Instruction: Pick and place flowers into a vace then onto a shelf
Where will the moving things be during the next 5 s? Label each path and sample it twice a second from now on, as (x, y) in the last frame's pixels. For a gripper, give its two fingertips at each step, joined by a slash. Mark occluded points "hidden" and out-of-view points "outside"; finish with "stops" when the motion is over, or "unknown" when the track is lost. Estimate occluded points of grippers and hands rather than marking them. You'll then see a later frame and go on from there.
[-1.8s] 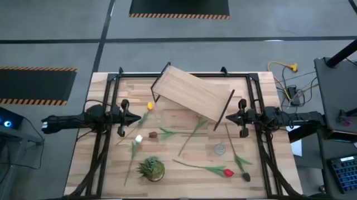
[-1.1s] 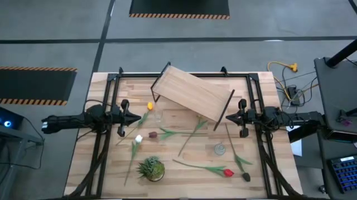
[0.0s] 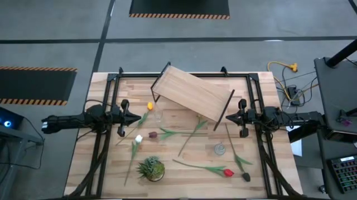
robot's right gripper: (226, 117)/(226, 117) (226, 117)/(226, 117) (226, 117)/(226, 117) (226, 117)/(226, 117) (226, 117)/(226, 117) (227, 116)/(227, 116) (232, 110)/(232, 107) (246, 121)/(244, 112) (243, 121)/(239, 112) (239, 122)/(236, 115) (237, 131)/(232, 124)

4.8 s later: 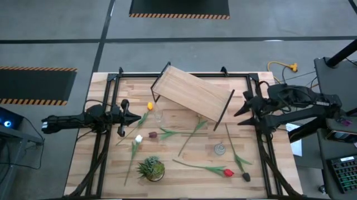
robot's right gripper: (237, 125)/(234, 117) (239, 136)/(233, 130) (242, 140)/(237, 136) (242, 154)/(237, 152) (240, 158)/(237, 156) (238, 157)/(233, 154) (243, 154)/(234, 150) (243, 154)/(234, 151) (240, 156)/(232, 154) (243, 155)/(235, 155) (241, 156)/(234, 157)

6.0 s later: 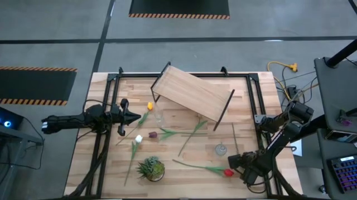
black tulip: (240, 158) (241, 158) (242, 163) (246, 166) (248, 154) (251, 138) (251, 128) (248, 132) (244, 136) (243, 137) (241, 138)
robot's right gripper: (242, 158)/(237, 159) (240, 157)/(240, 157) (240, 164)/(240, 164) (244, 167)/(244, 167) (246, 156)/(246, 156) (242, 136)/(242, 136) (239, 125)/(239, 125) (238, 127)/(238, 127) (232, 135)/(233, 134) (233, 135)/(233, 135) (233, 138)/(233, 138)

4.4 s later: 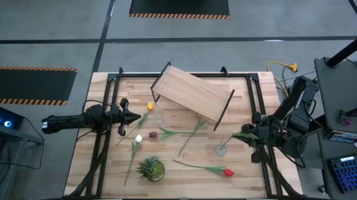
black tulip: (243, 137) (241, 138) (239, 139) (236, 140) (235, 141) (234, 142) (232, 143) (230, 144) (223, 142) (222, 132) (217, 135)
robot's right gripper: (233, 135)/(233, 135) (233, 138)/(233, 137) (231, 139)/(231, 139) (229, 141)/(229, 141) (228, 142)/(228, 141) (228, 142)/(228, 142) (227, 143)/(227, 143) (227, 146)/(227, 141) (232, 153)/(230, 145) (236, 147)/(234, 140) (238, 149)/(236, 144)

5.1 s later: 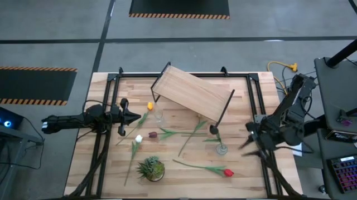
robot's left gripper: (141, 117)/(141, 117) (141, 117)/(141, 117) (141, 117)/(141, 117) (141, 117)/(141, 117) (141, 117)/(141, 117) (140, 116)/(140, 116) (140, 116)/(140, 116) (140, 116)/(140, 116) (140, 116)/(140, 116) (137, 108)/(136, 117) (139, 106)/(138, 114)
robot's right gripper: (242, 157)/(239, 152) (243, 166)/(240, 163) (242, 145)/(241, 142) (236, 125)/(235, 122) (246, 129)/(244, 126) (234, 134)/(233, 132) (228, 126)/(227, 124) (227, 128)/(226, 125) stops

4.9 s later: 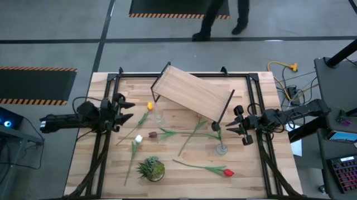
yellow tulip: (139, 121) (139, 121) (139, 121) (139, 121) (140, 121) (140, 121) (140, 122) (138, 121) (137, 117) (139, 110) (142, 102)
robot's left gripper: (136, 106)/(135, 114) (141, 106)/(144, 112) (143, 109)/(148, 114) (141, 112)/(147, 117) (139, 115)/(145, 120) (139, 116)/(145, 121) (141, 118)/(144, 120) (142, 120)/(142, 120) (141, 116)/(141, 116) (140, 111)/(140, 111) (144, 103)/(144, 103)

